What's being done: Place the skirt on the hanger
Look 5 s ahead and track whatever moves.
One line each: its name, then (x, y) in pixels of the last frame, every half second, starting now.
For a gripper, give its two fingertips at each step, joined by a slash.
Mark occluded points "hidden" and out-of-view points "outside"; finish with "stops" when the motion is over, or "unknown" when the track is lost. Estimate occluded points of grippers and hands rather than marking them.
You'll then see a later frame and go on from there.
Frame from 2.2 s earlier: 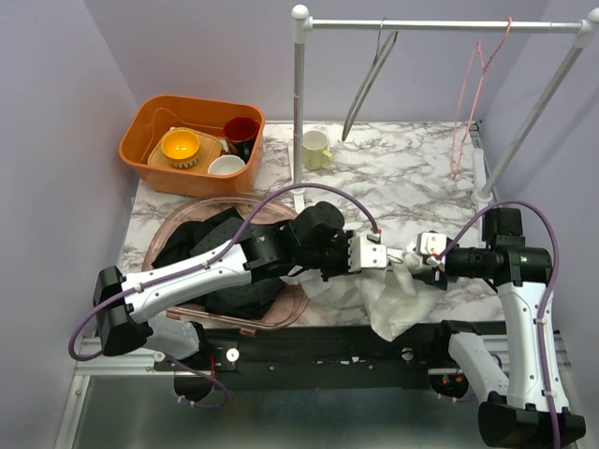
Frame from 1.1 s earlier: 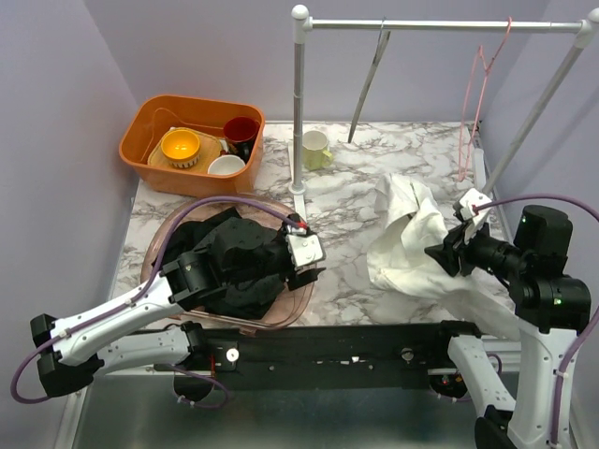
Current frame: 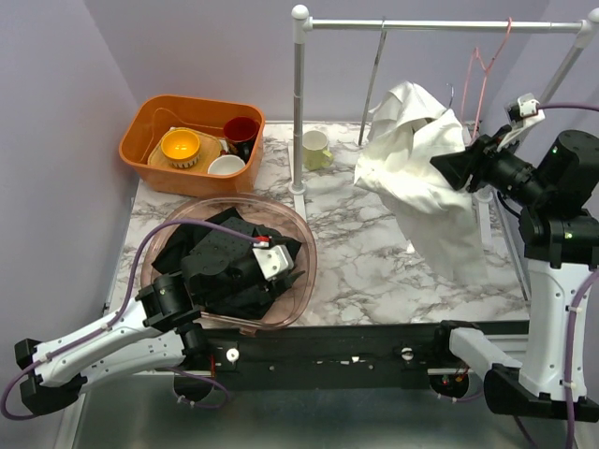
white skirt on a hanger: (424, 175) (430, 126) (427, 104) (425, 102) (428, 111) (428, 113) (423, 96) (424, 102) stops
robot's left gripper: (291, 240)/(305, 271) (291, 240)/(305, 270) (290, 239)/(305, 269) (289, 236)/(304, 266) (286, 234)/(303, 264) (280, 230)/(300, 258) (275, 225)/(299, 252) (267, 237)/(294, 252) (262, 243)/(290, 255) (253, 251)/(282, 258) (252, 251)/(282, 256)
robot's right gripper: (433, 158)/(446, 153) (442, 104)/(456, 101) (437, 78)/(450, 77) (433, 92)/(446, 91) (435, 95)/(447, 92) (437, 100)/(462, 92) (443, 113)/(479, 97) (432, 200)/(467, 173) (400, 284)/(414, 249) (395, 286)/(409, 252) (395, 284)/(409, 250)

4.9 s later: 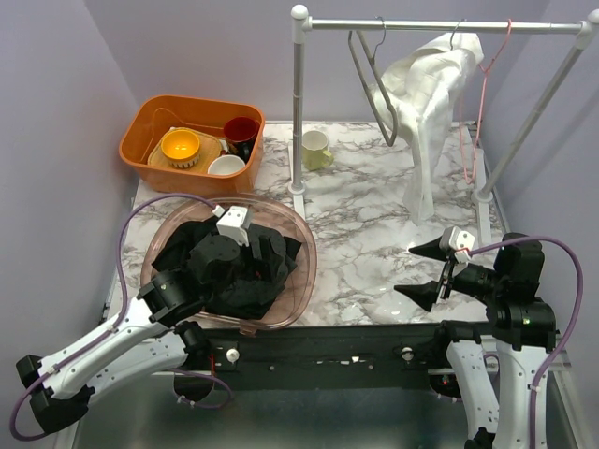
dark grey dotted skirt: (243, 262) (243, 262) (243, 262) (243, 262) (243, 262) (243, 262) (244, 262) (245, 261) (267, 245) (331, 233) (391, 244)
robot's left gripper: (251, 251)/(281, 257) (251, 251)/(282, 257) (249, 249)/(280, 255) (244, 250)/(275, 256) (241, 254)/(272, 258) (236, 259)/(268, 258) (255, 256)/(283, 254) (270, 253)/(270, 253) (277, 210)/(277, 210) (355, 176)/(355, 176) (420, 186)/(420, 186)
robot's right gripper: (395, 284)/(409, 250) (395, 284)/(409, 250) (395, 284)/(408, 250) (395, 284)/(408, 250) (395, 284)/(408, 250) (395, 282)/(408, 249) (395, 280)/(408, 247) (395, 280)/(408, 247) (399, 270)/(414, 236) (407, 253)/(422, 213) (422, 237)/(450, 205)

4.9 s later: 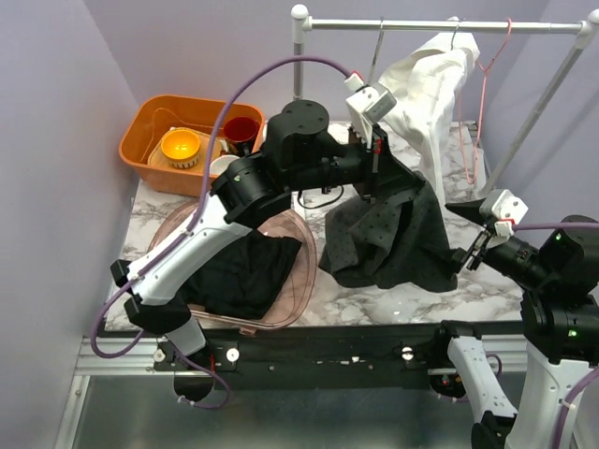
dark grey dotted skirt: (391, 237) (388, 270) (388, 271) (388, 271) (388, 271) (388, 271) (388, 269) (393, 268) (398, 267) (397, 266) (389, 274)
robot's left gripper: (417, 178)/(417, 178) (406, 238)/(406, 238) (377, 231)/(397, 238) (343, 217)/(364, 235) (286, 239)/(312, 252) (281, 241)/(306, 254) (321, 259)/(339, 284) (341, 281)/(353, 310) (346, 281)/(362, 305) (349, 287)/(350, 288) (358, 244)/(358, 244)
robot's right gripper: (418, 240)/(444, 205) (423, 243)/(453, 218) (404, 283)/(416, 250) (393, 290)/(396, 254) (354, 279)/(358, 244) (356, 260)/(364, 227) (410, 253)/(419, 240) (440, 251)/(440, 251) (443, 244)/(443, 244) (441, 242)/(441, 242) (452, 231)/(452, 231)

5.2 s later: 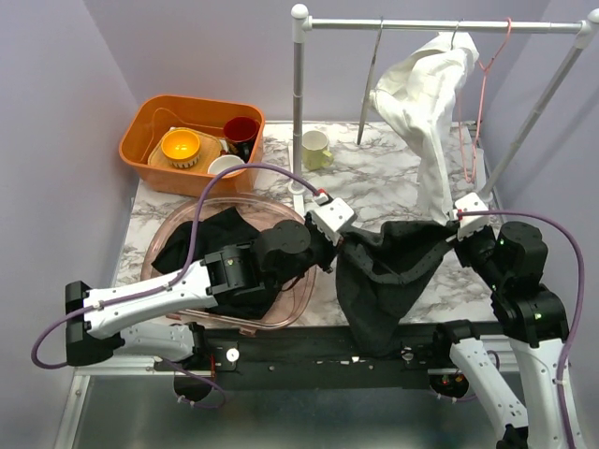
dark grey dotted skirt: (386, 277) (379, 279) (377, 282) (374, 284) (374, 284) (374, 284) (374, 284) (374, 284) (370, 283) (367, 281) (363, 272)
pink wire hanger: (475, 103) (475, 103) (475, 103) (475, 103) (478, 102) (482, 101) (494, 129) (515, 182) (451, 243) (418, 254) (415, 251)
robot's left gripper: (350, 235)/(350, 235) (347, 260)/(347, 260) (348, 270)/(348, 270) (351, 270)/(351, 270) (353, 266)/(353, 266) (353, 266)/(353, 266) (353, 266)/(353, 266) (349, 263)/(349, 263) (340, 244)/(340, 244) (338, 236)/(338, 236) (325, 218)/(325, 218)
robot's right gripper: (456, 229)/(456, 229) (445, 250)/(451, 247) (445, 255)/(466, 237) (485, 130)/(518, 120) (466, 93)/(488, 94) (473, 98)/(473, 98) (499, 98)/(499, 98) (512, 199)/(512, 199) (455, 263)/(455, 263) (422, 266)/(422, 266) (423, 255)/(423, 255)

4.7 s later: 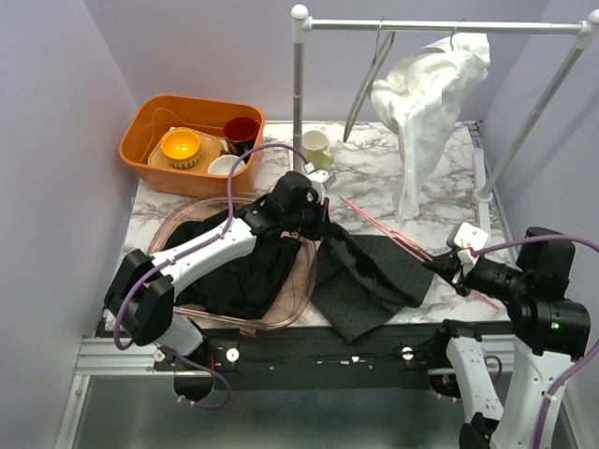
dark grey dotted skirt: (365, 280) (361, 265) (360, 253) (360, 253) (360, 252) (360, 252) (359, 252) (349, 252) (346, 255) (340, 253) (340, 253)
pink wire hanger: (417, 252) (414, 250) (406, 252) (417, 258) (411, 258) (417, 253) (402, 246) (390, 250) (383, 250) (379, 250) (378, 251)
robot's left gripper: (334, 232)/(334, 232) (327, 211)/(327, 211) (333, 199)/(333, 199) (329, 203)/(329, 203) (333, 200)/(333, 200) (332, 206)/(332, 206) (347, 217)/(347, 217) (364, 227)/(364, 227) (353, 239)/(367, 248) (307, 239)/(317, 269) (328, 222)/(333, 255)
robot's right gripper: (424, 259)/(424, 259) (420, 254)/(420, 254) (411, 255)/(411, 255) (426, 255)/(426, 255) (417, 257)/(417, 257) (423, 245)/(423, 245) (397, 246)/(397, 246) (384, 248)/(384, 248) (381, 249)/(381, 249) (378, 248)/(378, 248) (374, 251)/(374, 251)

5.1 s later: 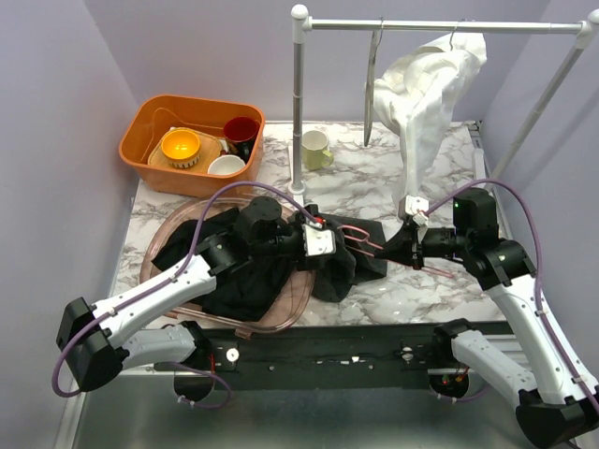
dark grey dotted skirt: (340, 254) (341, 254) (342, 257) (339, 263) (334, 272) (334, 272) (335, 270) (336, 264) (338, 263) (339, 268) (343, 276)
pink wire hanger: (378, 251) (380, 249) (373, 240) (367, 228) (363, 214) (363, 200) (364, 186) (367, 177) (371, 175) (361, 187) (352, 219)
robot's left gripper: (330, 223)/(334, 255) (338, 238)/(338, 243) (345, 244)/(345, 244) (340, 230)/(340, 230) (332, 227)/(332, 227) (324, 232)/(324, 232) (334, 218)/(334, 218) (336, 212)/(336, 212) (342, 212)/(342, 212) (330, 221)/(330, 221) (317, 240)/(317, 240)
robot's right gripper: (374, 253)/(374, 253) (374, 253)/(374, 253) (376, 247)/(376, 247) (409, 227)/(433, 198) (412, 267)/(431, 237) (389, 292)/(394, 263) (378, 290)/(383, 260) (385, 264)/(397, 245) (387, 258)/(401, 240) (413, 233)/(413, 233) (437, 202)/(437, 202)

